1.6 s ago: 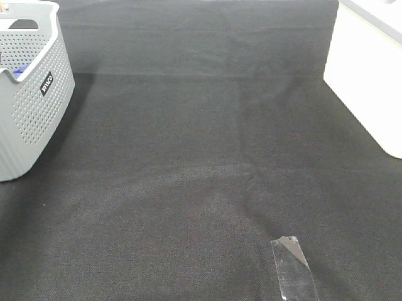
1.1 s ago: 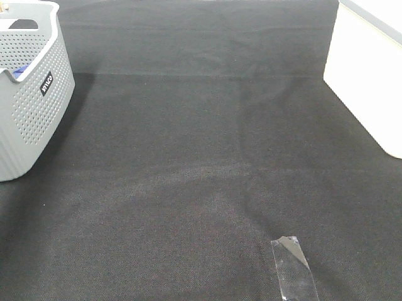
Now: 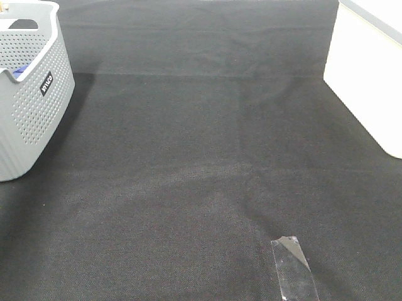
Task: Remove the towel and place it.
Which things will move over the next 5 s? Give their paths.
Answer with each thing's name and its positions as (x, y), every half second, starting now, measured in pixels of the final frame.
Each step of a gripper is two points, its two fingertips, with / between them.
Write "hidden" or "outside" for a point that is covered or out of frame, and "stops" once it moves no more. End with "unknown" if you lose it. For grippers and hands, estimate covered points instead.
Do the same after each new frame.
brown towel: hidden hidden (1, 64) (39, 51) (78, 38) (107, 35) (107, 36) (106, 36) (116, 40) (138, 47) (166, 57)
right gripper: outside outside outside outside (283, 80)/(304, 50) (262, 67)/(266, 50) (190, 44)/(204, 14) (173, 39)/(176, 33) (179, 37)/(183, 32) outside outside

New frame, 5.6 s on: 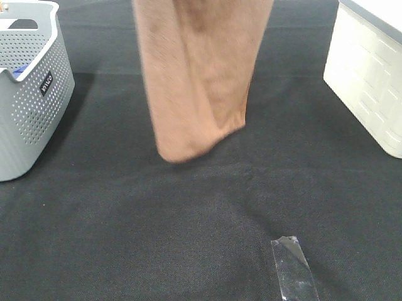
brown towel: (200, 69) (180, 50) (181, 46) (185, 47) (186, 49) (188, 50) (200, 52) (207, 59) (210, 77) (206, 108) (199, 183)
right gripper: outside outside outside outside outside outside outside outside (339, 56)/(345, 62) (360, 101)/(367, 111) (361, 191)/(366, 201)

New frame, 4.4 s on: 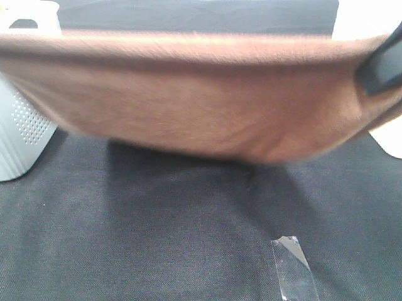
brown towel: (207, 91) (200, 175) (198, 200) (196, 214) stops
left gripper: outside outside outside outside outside outside outside outside outside (38, 125)/(77, 129) (66, 126)/(103, 129)
right gripper: (359, 80)/(367, 90) (361, 184)/(366, 194) outside outside outside outside outside (308, 246)/(361, 243) (311, 204)/(361, 204) (316, 140)/(361, 144) (296, 104)/(331, 113)

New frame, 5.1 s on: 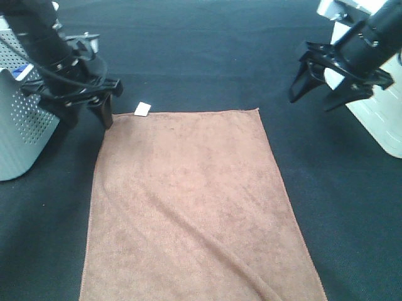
brown towel: (197, 214) (197, 214) (197, 214) (197, 214) (197, 214) (197, 214) (197, 214) (198, 213) (201, 203) (201, 194) (202, 196)
left gripper: (72, 127)/(108, 129) (85, 117)/(117, 120) (87, 120)/(117, 122) (92, 130)/(120, 131) (99, 130)/(126, 130) (108, 129)/(135, 128) (119, 130)/(136, 129) (129, 128)/(133, 126) (130, 103)/(134, 102) (136, 75)/(140, 73) (146, 70)/(150, 69)
right gripper: (291, 102)/(325, 110) (276, 113)/(306, 120) (266, 122)/(294, 128) (249, 121)/(278, 122) (243, 117)/(271, 117) (233, 119)/(262, 118) (236, 119)/(253, 118) (244, 113)/(247, 112) (247, 84)/(250, 83) (248, 63)/(252, 62) (250, 63)/(254, 63)

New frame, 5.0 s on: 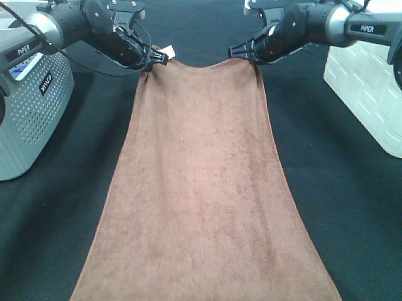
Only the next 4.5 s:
left gripper: (146, 70)/(150, 69) (147, 71)/(151, 69) (148, 77)/(152, 75) (148, 84)/(152, 82) (144, 81)/(149, 78) (139, 76)/(147, 73) outside outside outside outside
right gripper: (250, 63)/(254, 63) (253, 63)/(257, 64) (251, 73)/(255, 73) (250, 80)/(255, 80) (250, 78)/(257, 79) (251, 77)/(259, 78) outside outside outside outside

